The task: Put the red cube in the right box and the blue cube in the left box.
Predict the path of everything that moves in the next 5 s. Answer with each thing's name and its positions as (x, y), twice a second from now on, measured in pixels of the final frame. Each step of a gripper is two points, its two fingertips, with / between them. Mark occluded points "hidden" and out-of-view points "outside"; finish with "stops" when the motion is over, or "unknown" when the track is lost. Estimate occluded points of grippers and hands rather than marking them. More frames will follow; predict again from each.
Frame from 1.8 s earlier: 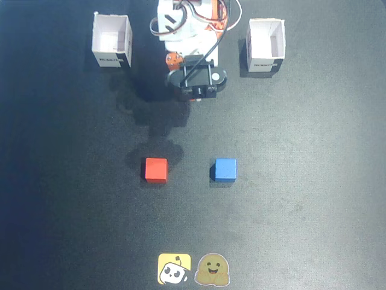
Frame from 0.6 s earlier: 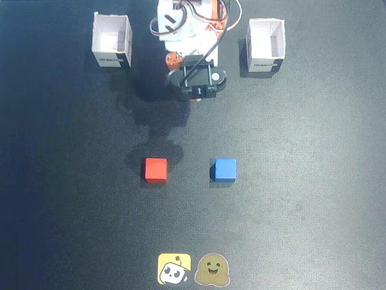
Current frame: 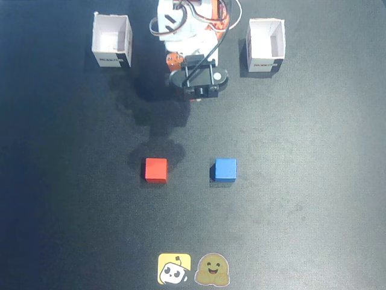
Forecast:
red cube: (156, 170) (156, 170) (156, 170) (156, 170) (156, 170) (156, 170) (156, 170) (157, 170) (153, 165) (145, 151) (136, 137)
gripper: (195, 99)/(195, 99) (195, 99)/(195, 99) (195, 99)/(195, 99) (187, 120)/(187, 120) (179, 144)/(161, 144) (177, 159)/(151, 161) (172, 170)/(146, 172) (170, 173)/(145, 174) (168, 179)/(149, 180) (169, 175)/(151, 175) (149, 151)/(130, 150)

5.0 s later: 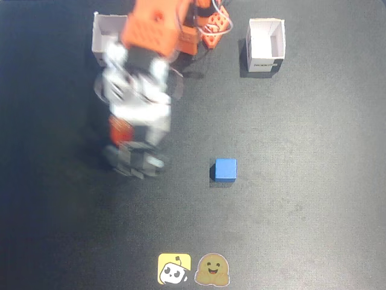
red cube: (136, 137) (93, 76) (89, 42) (97, 31) (106, 26) (115, 47) (115, 47) hidden (115, 47) stops
gripper: (149, 151)/(130, 150) (99, 94)/(82, 83) (94, 57)/(82, 43) (105, 42)/(97, 26) (102, 34)/(95, 16) (101, 34)/(96, 25) (106, 71)/(105, 70) (144, 97)/(144, 97) (187, 107)/(187, 107) (208, 106)/(208, 106) (206, 102)/(206, 102)

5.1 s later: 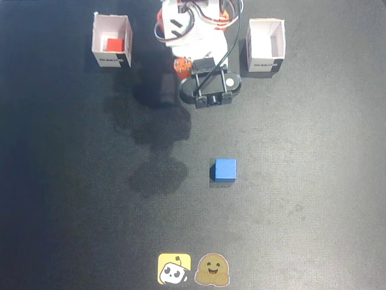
blue cube: (226, 170) (226, 170) (226, 170) (226, 170) (226, 170) (226, 170) (227, 171) (227, 169) (221, 156) (220, 130) (232, 101)
gripper: (206, 102)/(206, 102) (215, 120)/(215, 120) (227, 143)/(212, 145) (237, 155)/(213, 159) (239, 160)/(213, 164) (243, 170)/(216, 174) (243, 176)/(218, 178) (241, 178)/(225, 180) (234, 164)/(216, 165) (229, 142)/(211, 143) (241, 106)/(223, 109)

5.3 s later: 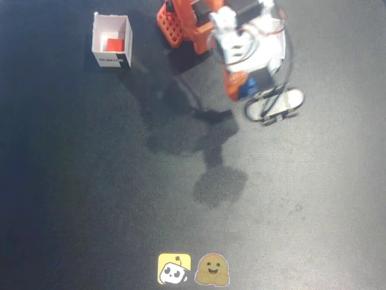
blue cube: (248, 88) (268, 63) (274, 42) (273, 33) (275, 33) (276, 33) (272, 38) (268, 43) stops
gripper: (257, 92)/(240, 97) (275, 65)/(258, 72) (282, 44)/(266, 52) (278, 34)/(264, 44) (282, 33)/(269, 45) (283, 33)/(271, 46) (285, 32)/(272, 47) (284, 31)/(272, 45) (278, 37)/(278, 37) (280, 60)/(280, 60) (251, 96)/(251, 96)

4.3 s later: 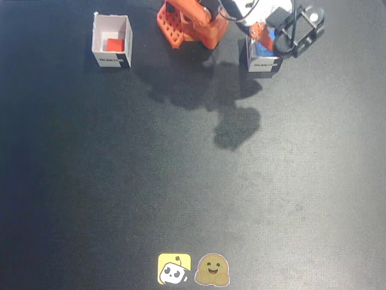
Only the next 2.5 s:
gripper: (284, 49)/(284, 49) (268, 82)/(268, 82) (209, 108)/(209, 108) (191, 104)/(191, 104) (191, 89)/(191, 89) (192, 97)/(192, 97)

